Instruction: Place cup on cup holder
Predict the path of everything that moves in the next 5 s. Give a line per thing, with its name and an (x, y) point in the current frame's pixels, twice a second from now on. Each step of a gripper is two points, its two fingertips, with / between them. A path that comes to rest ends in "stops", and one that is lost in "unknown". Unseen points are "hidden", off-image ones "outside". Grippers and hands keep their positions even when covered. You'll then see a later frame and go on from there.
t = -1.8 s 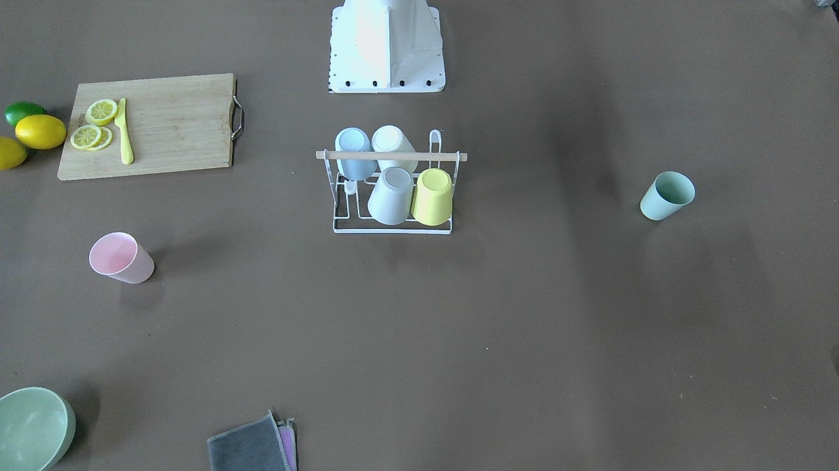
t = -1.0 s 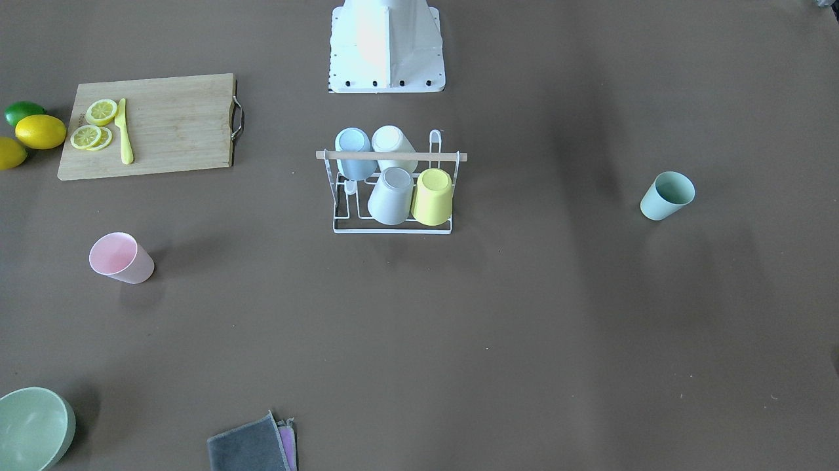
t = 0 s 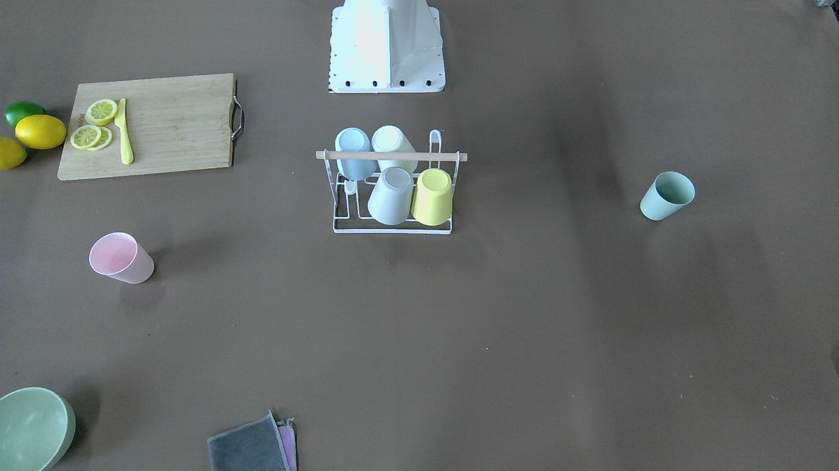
robot's left gripper: outside outside outside outside outside/(820, 179) (825, 212)/(772, 210) (784, 221)/(732, 216) (755, 221)/(702, 216) (724, 230)/(674, 216) (699, 232)/(653, 214) (701, 235)/(658, 214)
robot's right gripper: outside outside outside outside outside outside (15, 291)/outside (79, 300)/(15, 309) (124, 302)/(63, 313) (131, 302)/(75, 320) (145, 290)/(92, 303)

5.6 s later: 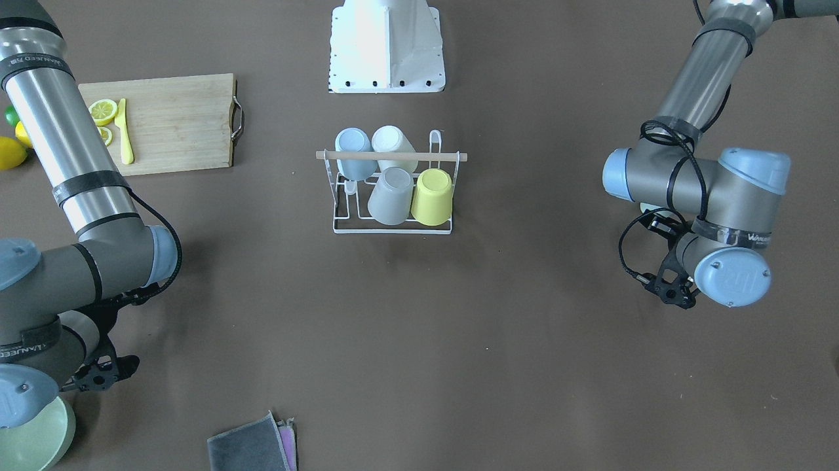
robot's left gripper: (696, 239)/(654, 218) (685, 230)/(643, 211) (675, 225)/(634, 205) (680, 219)/(640, 198) (682, 217)/(643, 196) (683, 216)/(643, 195) (684, 212)/(645, 189) stops
robot's right gripper: (146, 274)/(95, 289) (156, 272)/(107, 286) (163, 269)/(114, 285) (155, 268)/(105, 285) (152, 265)/(104, 282) (149, 263)/(101, 280) (149, 261)/(101, 277) (152, 258)/(103, 273) (154, 257)/(107, 272) (146, 257)/(111, 270) (139, 257)/(101, 273)

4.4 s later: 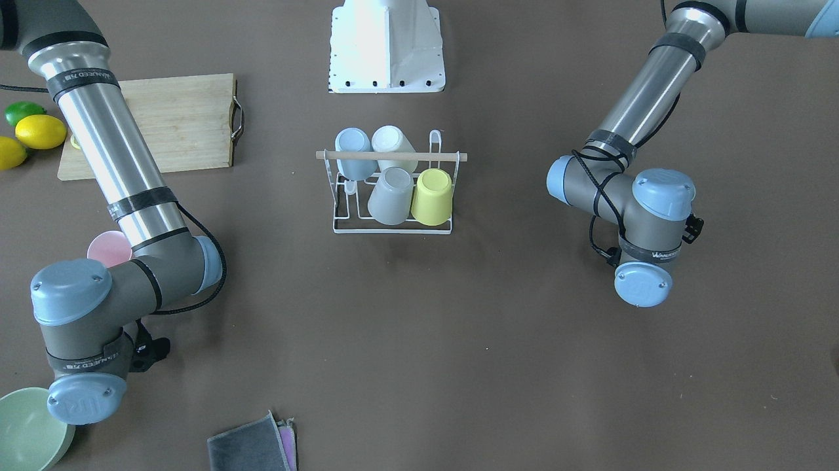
pink cup: (119, 256) hidden hidden hidden hidden (96, 304) (131, 304) (188, 302) (203, 286) (245, 259) (280, 222)
mint green cup: hidden hidden hidden (666, 196) (661, 198) (656, 200) (638, 197) (605, 189) (564, 173) (512, 144) (484, 118)
robot's left gripper: (685, 207)/(645, 186) (687, 207)/(648, 185) (688, 206)/(648, 185) (686, 205)/(650, 185) (686, 205)/(657, 189) (683, 210)/(651, 192) (670, 210)/(634, 193) (618, 204)/(582, 184) (540, 185)/(507, 161) (508, 158)/(476, 135) (494, 138)/(460, 119)
robot's right gripper: (147, 258)/(112, 270) (142, 256)/(105, 271) (122, 263)/(82, 280) (114, 268)/(71, 290) (92, 258)/(47, 283) (94, 275)/(48, 304) (160, 304)/(118, 335) (224, 297)/(186, 330) (245, 267)/(213, 304) (286, 241)/(259, 278) (301, 209)/(279, 250)

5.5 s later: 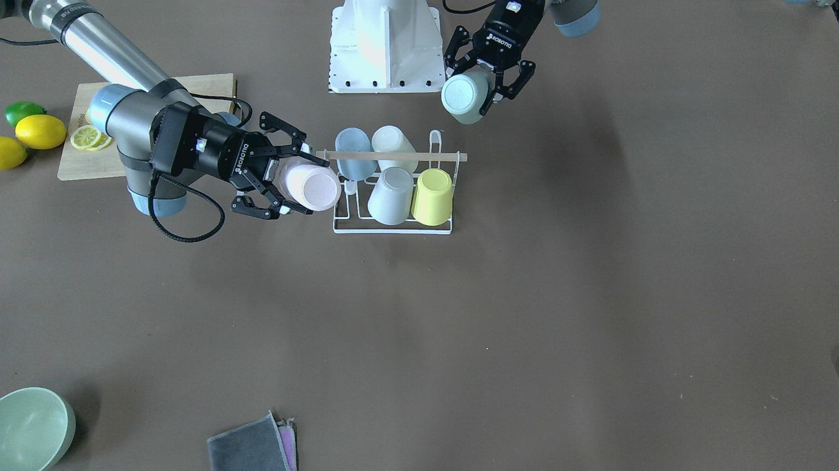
pink cup: (309, 184) (318, 189) (327, 198) (340, 204) (353, 209) (354, 199) (354, 188) (353, 181) stops
mint green cup: (467, 96) (463, 95) (459, 97) (451, 110) (441, 127) (439, 133) (437, 138) (437, 143) (438, 146) stops
robot's left gripper: (479, 113)/(446, 95) (474, 111)/(442, 95) (471, 116)/(436, 100) (468, 131)/(433, 116) (456, 144)/(421, 130) (450, 149)/(416, 135) (450, 150)/(416, 136) (459, 150)/(413, 130) (467, 137)/(417, 115) (495, 148)/(442, 121) (573, 217)/(516, 188)
robot's right gripper: (329, 169)/(313, 212) (338, 176)/(323, 219) (354, 198)/(336, 239) (360, 218)/(341, 257) (376, 199)/(358, 238) (377, 175)/(361, 213) (376, 170)/(360, 208) (375, 170)/(360, 207) stops

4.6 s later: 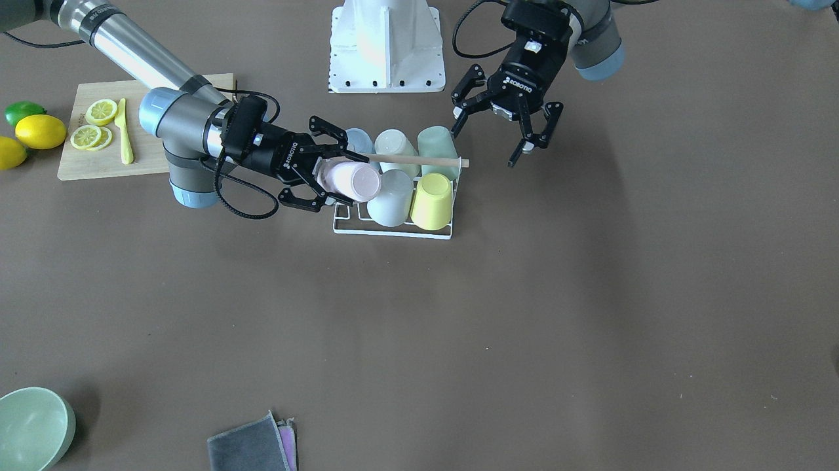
pink cup: (350, 178) (350, 178) (350, 178) (350, 178) (350, 187) (350, 192) (350, 196) stops
robot's left gripper: (508, 165)/(455, 138) (615, 232)/(556, 202) (792, 228)/(729, 216) outside outside outside outside outside outside outside outside
robot's right gripper: (370, 166)/(356, 203) (370, 167)/(355, 204) (371, 165)/(356, 202) (370, 165)/(356, 201) (365, 160)/(351, 198) (359, 152)/(340, 203) (343, 183)/(314, 236) (304, 278)/(252, 323) (237, 333)/(172, 357) (128, 281)/(61, 293) (9, 237)/outside

